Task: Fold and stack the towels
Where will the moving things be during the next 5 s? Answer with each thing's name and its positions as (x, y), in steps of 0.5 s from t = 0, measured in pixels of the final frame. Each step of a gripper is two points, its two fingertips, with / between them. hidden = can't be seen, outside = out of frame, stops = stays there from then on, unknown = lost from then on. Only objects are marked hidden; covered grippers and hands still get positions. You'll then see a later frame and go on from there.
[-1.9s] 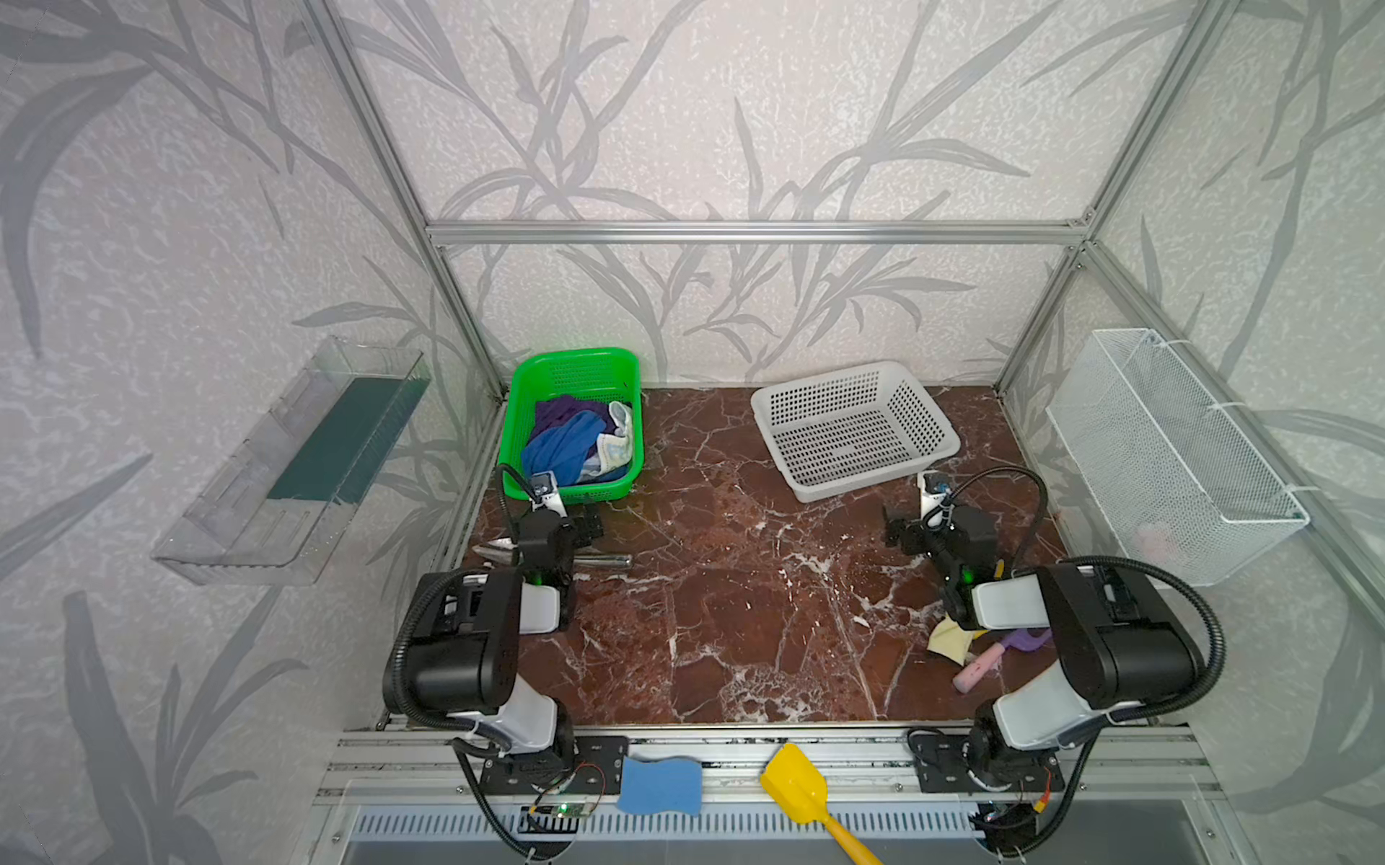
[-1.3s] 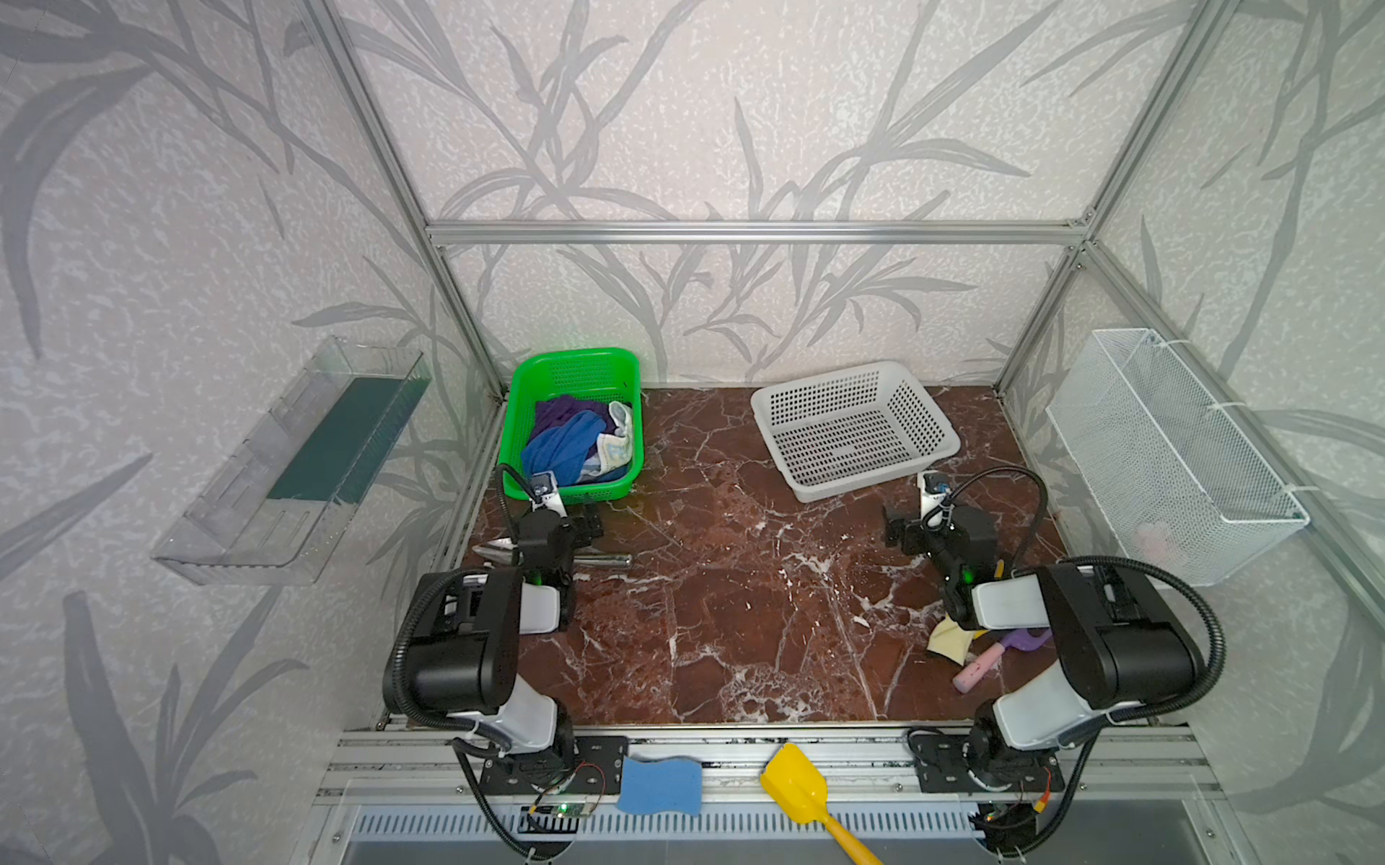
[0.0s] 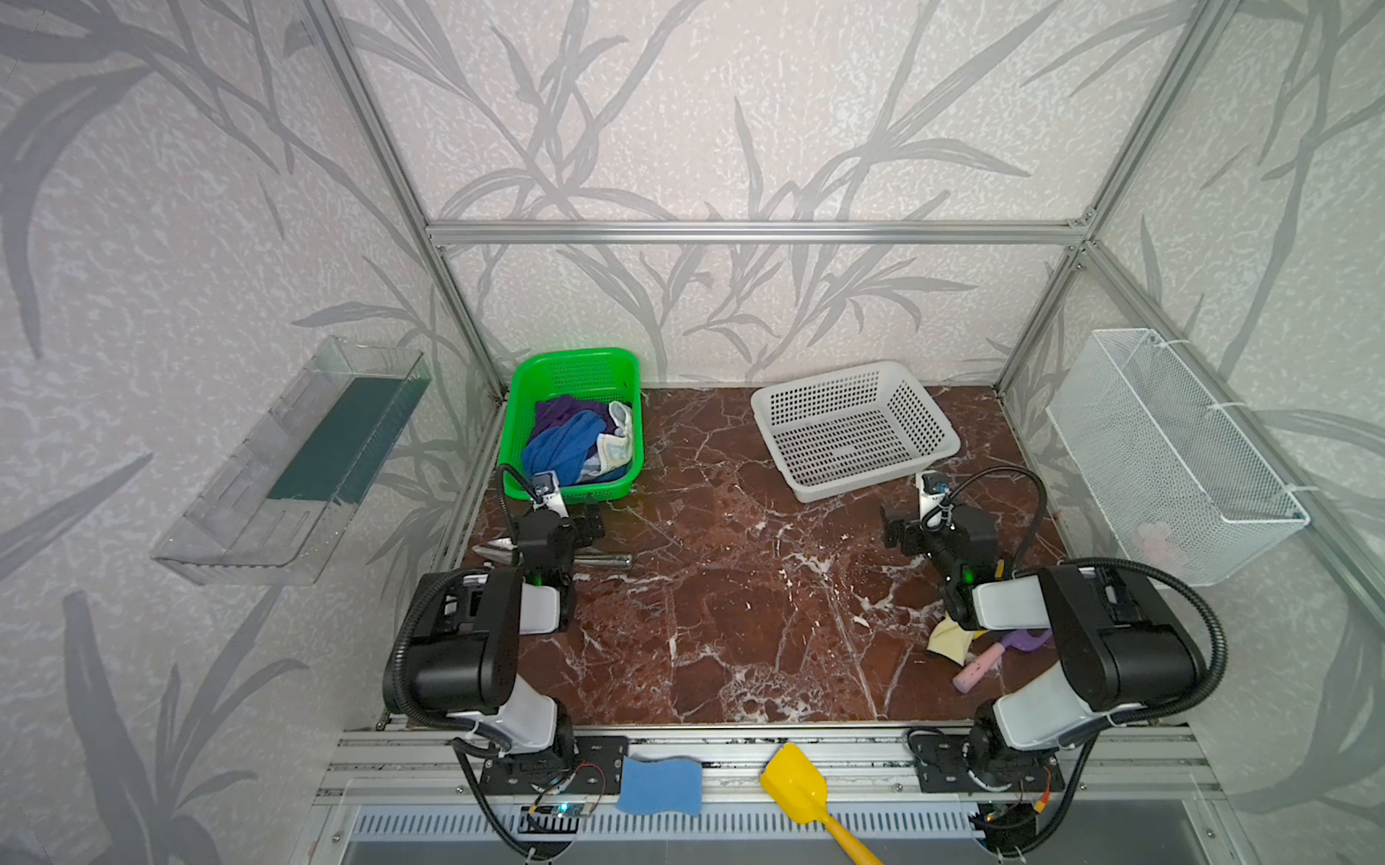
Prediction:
blue towel: (565, 450) (565, 450) (565, 450) (568, 450) (575, 449) (590, 448) (660, 434) (709, 435) (727, 460) (742, 487) (714, 525)
robot's left gripper: (540, 505)/(591, 496) (514, 479)/(568, 461) (532, 459)/(583, 437) (562, 439)/(591, 428) (573, 438)/(574, 438) (597, 400)/(597, 400) (679, 369)/(679, 369) (722, 372)/(722, 372) (779, 401)/(779, 401) (762, 426)/(763, 426) (690, 464)/(690, 464)
robot's right gripper: (883, 506)/(931, 497) (850, 498)/(899, 477) (774, 469)/(819, 443) (736, 490)/(777, 463) (732, 496)/(772, 469) (728, 497)/(767, 470) (729, 504)/(768, 478) (714, 504)/(746, 473) (711, 481)/(738, 457) (735, 498)/(760, 476) (741, 471)/(778, 448)

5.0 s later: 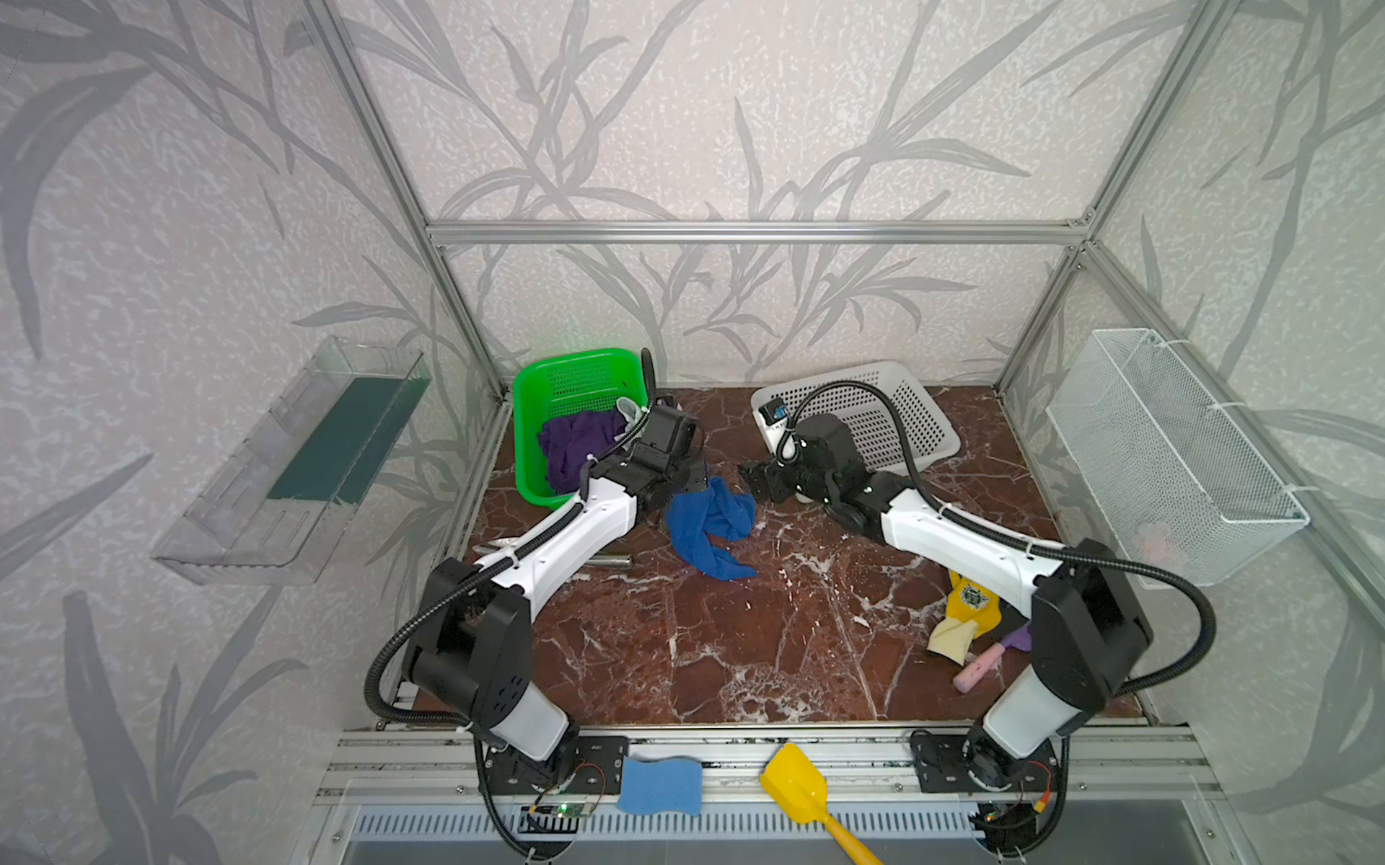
blue towel: (710, 528) (708, 530) (708, 530) (708, 530) (715, 525) (713, 526) (709, 529) (709, 528) (723, 511) (753, 492) (735, 538)
white perforated basket: (855, 428) (867, 425) (893, 417) (919, 415) stops
robot's left gripper: (689, 465)/(689, 465) (692, 474)/(692, 474) (696, 474)/(696, 474) (700, 475)/(700, 475) (719, 463)/(719, 463) (715, 464)/(715, 464) (694, 480)/(694, 480) (692, 483)/(692, 483) (694, 460)/(695, 460) (694, 459)/(694, 459) (683, 491)/(683, 491)
robot's right gripper: (741, 466)/(778, 443) (758, 453)/(787, 442) (804, 439)/(821, 439) (833, 427)/(858, 430) (809, 433)/(848, 426) (753, 498)/(782, 476) (733, 544)/(756, 526) (732, 519)/(741, 513) (775, 466)/(775, 466) (817, 465)/(817, 465) (785, 556)/(785, 556)

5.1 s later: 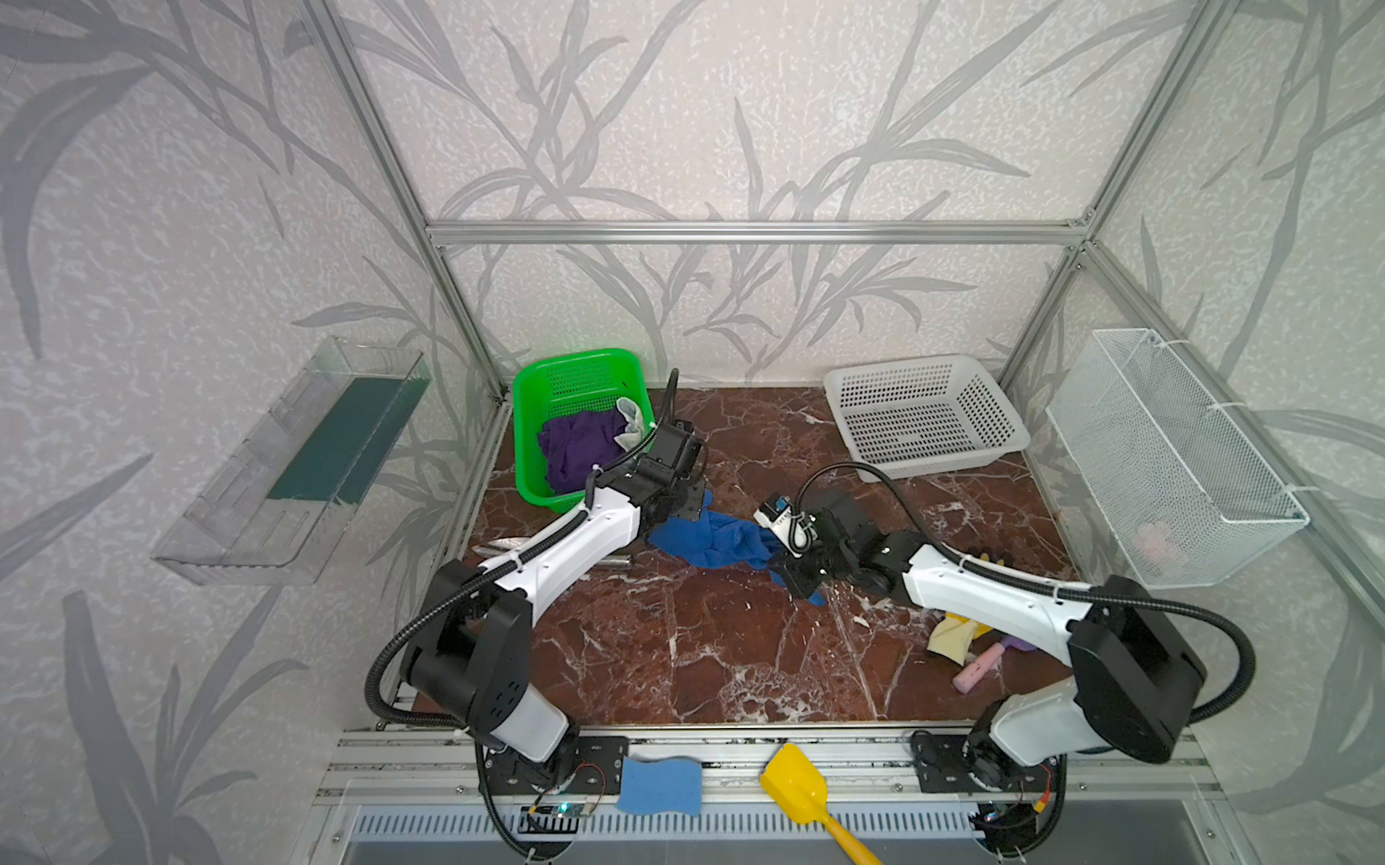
robot's left gripper: (678, 490)/(688, 492) (665, 479)/(694, 484) (695, 509)/(717, 523) (727, 568)/(736, 589) (744, 580)/(745, 603) (746, 582)/(746, 599) (751, 574)/(752, 598) (790, 606)/(789, 628) (792, 617)/(792, 636) (799, 606)/(801, 624) (793, 603)/(797, 620)
robot's right gripper: (769, 563)/(769, 562) (723, 582)/(742, 561) (782, 536)/(809, 518) (807, 552)/(836, 534) (812, 546)/(841, 529) (805, 556)/(823, 549) (810, 565)/(810, 565) (812, 561)/(812, 561) stops

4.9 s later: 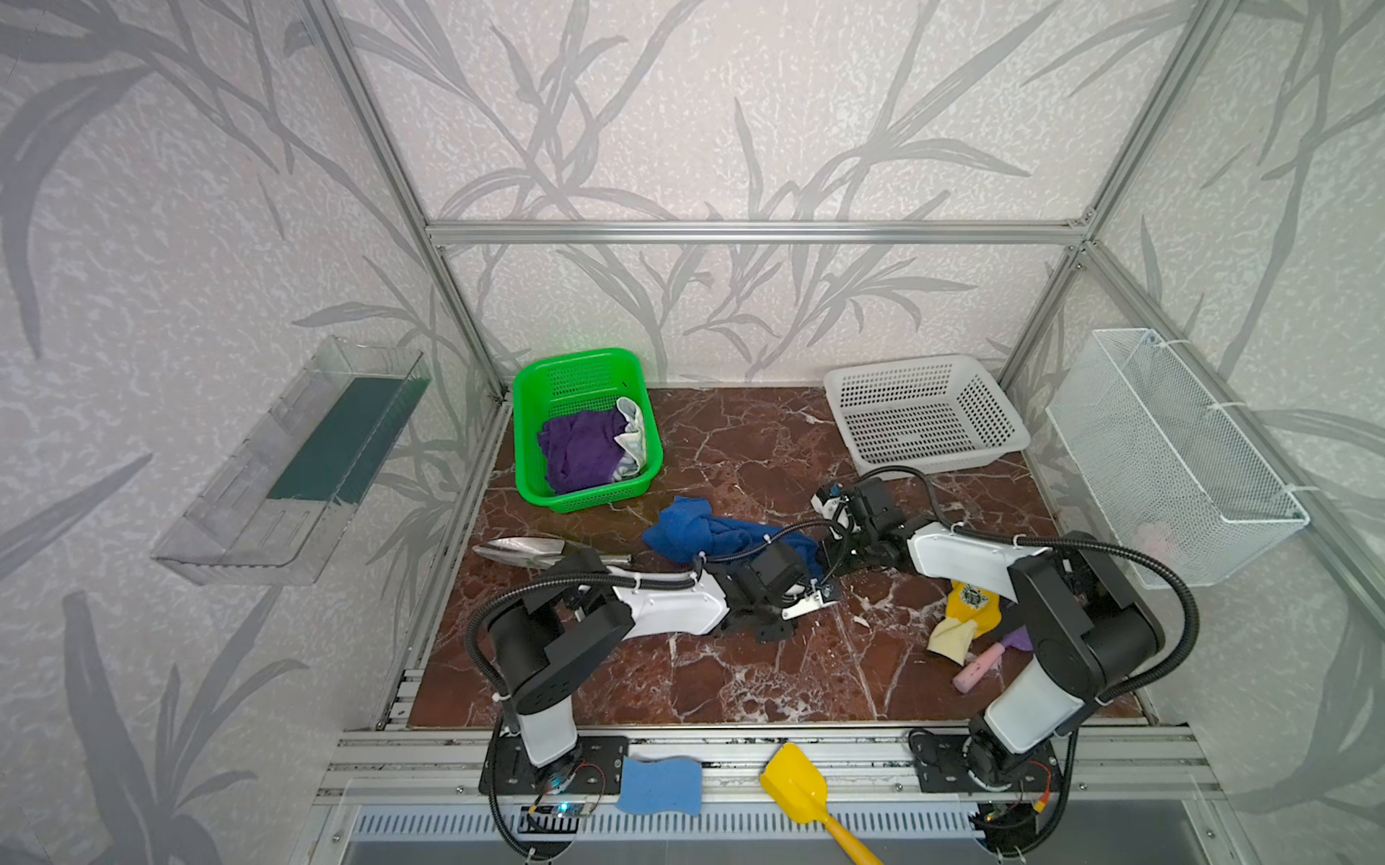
blue towel: (731, 545) (734, 545) (734, 543) (740, 538) (733, 538) (723, 538) (714, 535) (706, 536) stops
robot's left gripper: (792, 603)/(796, 622) (799, 610)/(799, 611) (776, 570)/(776, 570) (720, 509)/(720, 509) (680, 515)/(680, 515) (652, 522)/(652, 522) (642, 522)/(642, 522) (627, 527)/(627, 527) stops
robot's right gripper: (817, 556)/(817, 556) (817, 554)/(817, 554) (822, 549)/(822, 549) (814, 529)/(814, 529) (798, 513)/(799, 513) (785, 510)/(791, 509) (779, 495)/(791, 487) (768, 503)/(781, 491) (758, 498)/(778, 488) (790, 481)/(811, 469) (777, 509)/(783, 482)

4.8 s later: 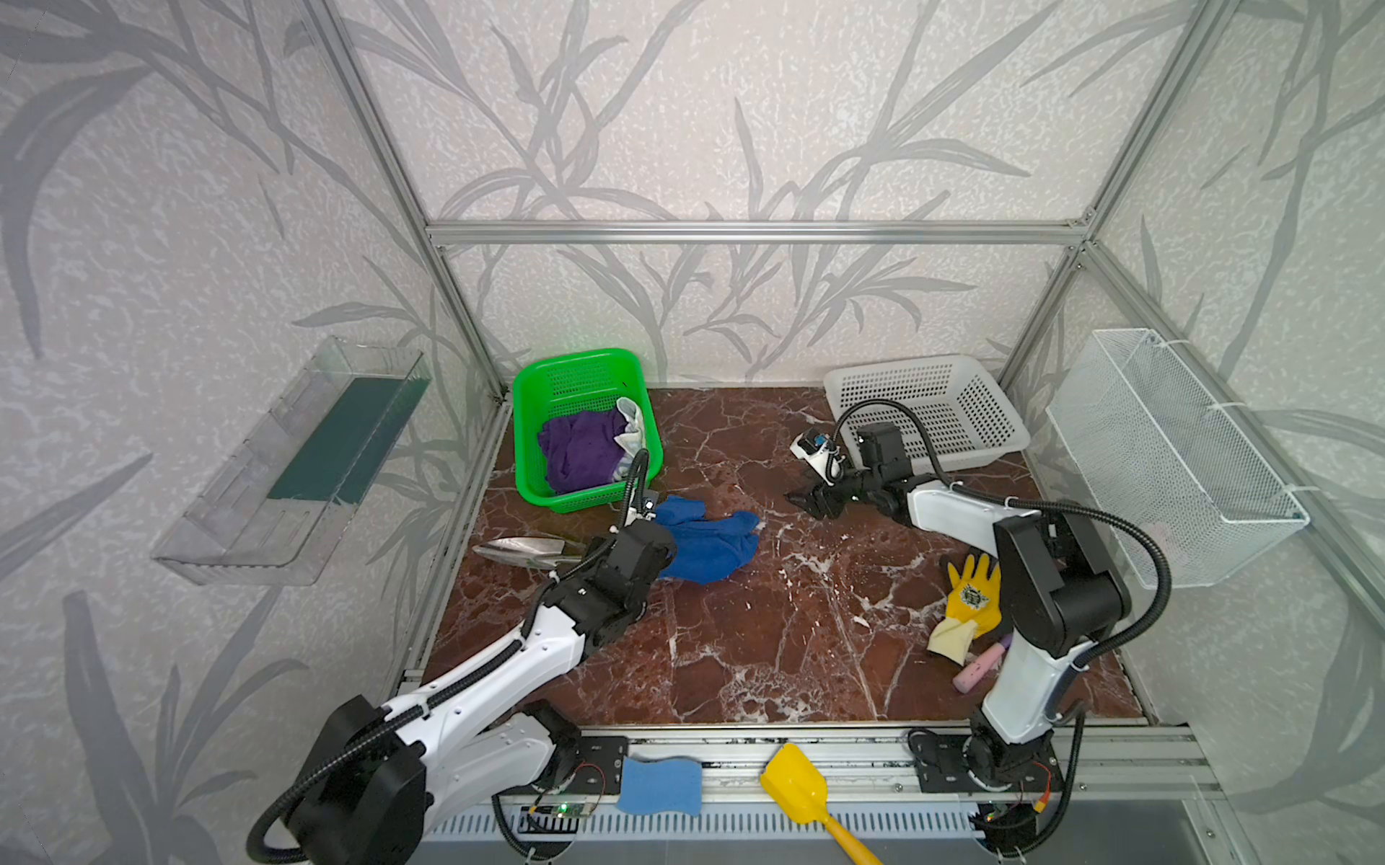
blue towel: (699, 538) (699, 538) (699, 538) (699, 538) (709, 513) (726, 473) (771, 407) (786, 384) (791, 396) (789, 435) (776, 477)
robot's left gripper: (619, 533)/(619, 533) (619, 534)/(619, 534) (620, 533)/(620, 533) (620, 532)/(620, 532) (623, 528)/(623, 528) (669, 438)/(669, 438) (711, 313)/(711, 313) (699, 296)/(700, 296) (651, 304)/(651, 305) (611, 340)/(611, 340) (627, 289)/(627, 289)
robot's right gripper: (785, 496)/(798, 474) (765, 528)/(763, 508) (757, 530)/(754, 512) (754, 531)/(751, 518) (747, 505)/(747, 505) (814, 407)/(814, 407) (867, 317)/(867, 317) (909, 283)/(909, 283) (954, 277)/(954, 277) (1024, 295)/(1024, 295) (958, 273)/(958, 273)

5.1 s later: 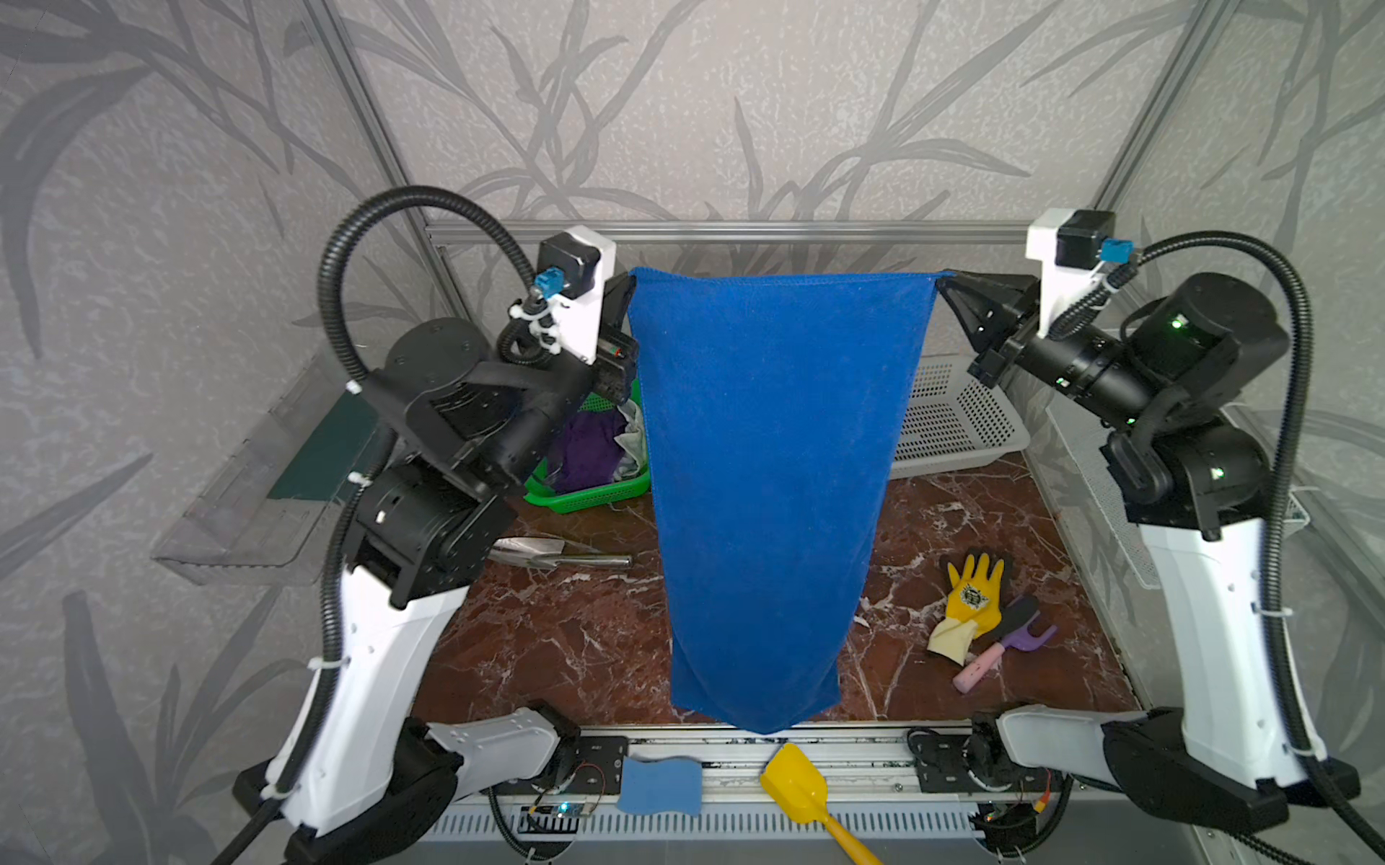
blue towel: (768, 482) (753, 469) (731, 480) (730, 484) (729, 489) (731, 506) (734, 532) (734, 534) (734, 537) stops
robot's left gripper: (634, 282)/(634, 282) (654, 288)/(654, 288) (659, 328)/(659, 328) (656, 343)/(656, 343) (655, 339)/(655, 339) (652, 390)/(652, 390) (657, 444)/(657, 444) (656, 494)/(656, 494) (654, 528)/(654, 528) (660, 563)/(660, 563) (662, 578)/(662, 578)
robot's right gripper: (942, 276)/(942, 276) (866, 294)/(866, 294) (828, 344)/(828, 344) (823, 368)/(823, 368) (828, 370)/(828, 370) (825, 404)/(825, 404) (824, 450)/(824, 450) (822, 502)/(822, 502) (820, 533)/(820, 533) (823, 558)/(824, 558) (823, 571)/(823, 571)

